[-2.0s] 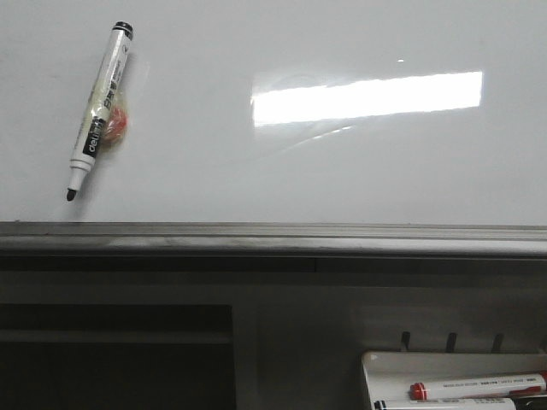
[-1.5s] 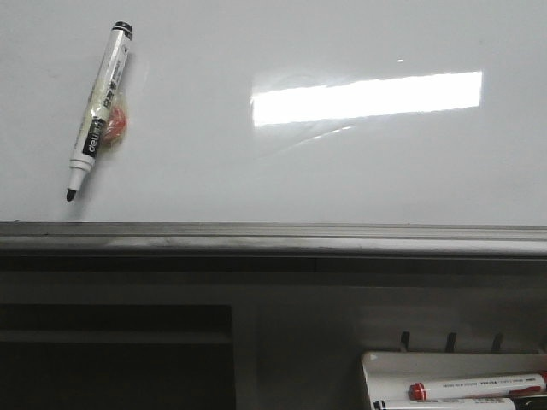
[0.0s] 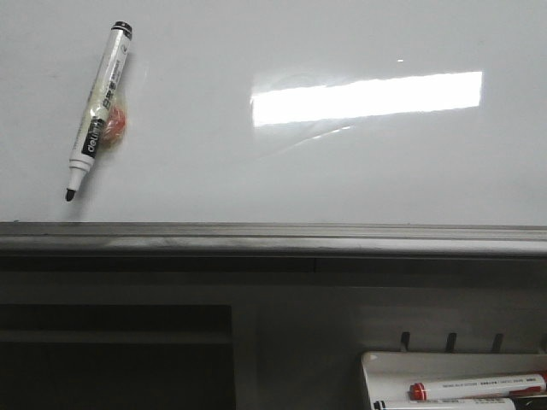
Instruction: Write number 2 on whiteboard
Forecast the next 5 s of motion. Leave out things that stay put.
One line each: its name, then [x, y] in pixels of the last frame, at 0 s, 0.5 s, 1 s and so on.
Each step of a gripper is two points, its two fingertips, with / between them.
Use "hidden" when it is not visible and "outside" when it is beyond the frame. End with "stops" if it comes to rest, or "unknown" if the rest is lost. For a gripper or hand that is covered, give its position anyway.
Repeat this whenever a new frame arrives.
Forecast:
black marker with red magnet: [101, 109] [101, 109] [101, 109] [101, 109] [101, 109] [101, 109] [102, 109] [116, 97] [136, 77] [136, 90] [142, 134]
left gripper: outside outside outside outside outside [88, 125]/[33, 92] [119, 147]/[77, 104] [115, 149]/[94, 119] [116, 148]/[97, 122] [95, 179]/[77, 137] [102, 215]/[87, 166]
right gripper: outside outside outside outside outside outside outside outside outside [400, 28]/[434, 25] [140, 74]/[195, 79]

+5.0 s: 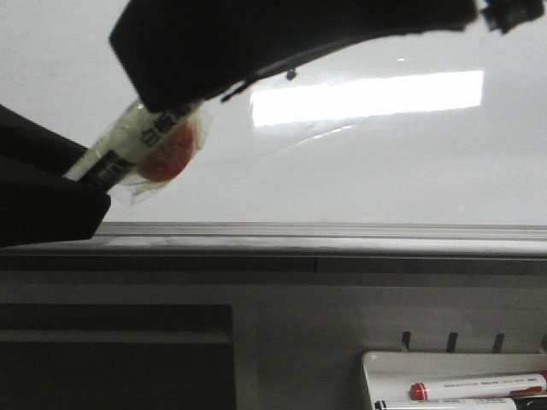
black marker with red magnet: [142, 135] [167, 90] [192, 45] [218, 0] [236, 12] [233, 40] [255, 29] [264, 102] [280, 117] [279, 114] [225, 79]
right gripper: [132, 75]/[188, 81] outside outside outside outside [232, 14]/[261, 14] outside [265, 62]/[296, 64] [279, 79]/[312, 79] [278, 69]/[314, 69] [228, 30]/[269, 27]

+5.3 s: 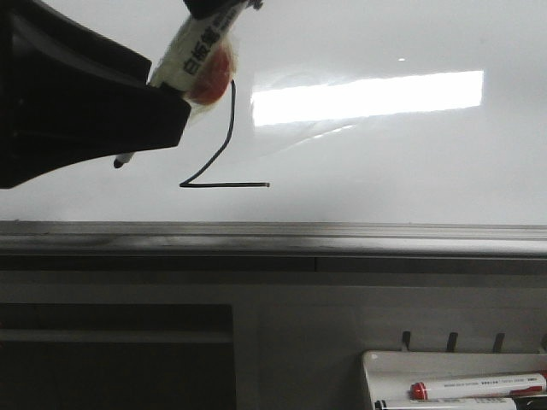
black marker with red magnet: [190, 56] [176, 39] [105, 40] [70, 80] [72, 105] [77, 102] stops
left gripper: [184, 124]/[149, 73] [174, 124]/[138, 79] [119, 109]/[80, 76] [91, 134]/[61, 84] [94, 151]/[69, 87] outside outside outside outside outside outside

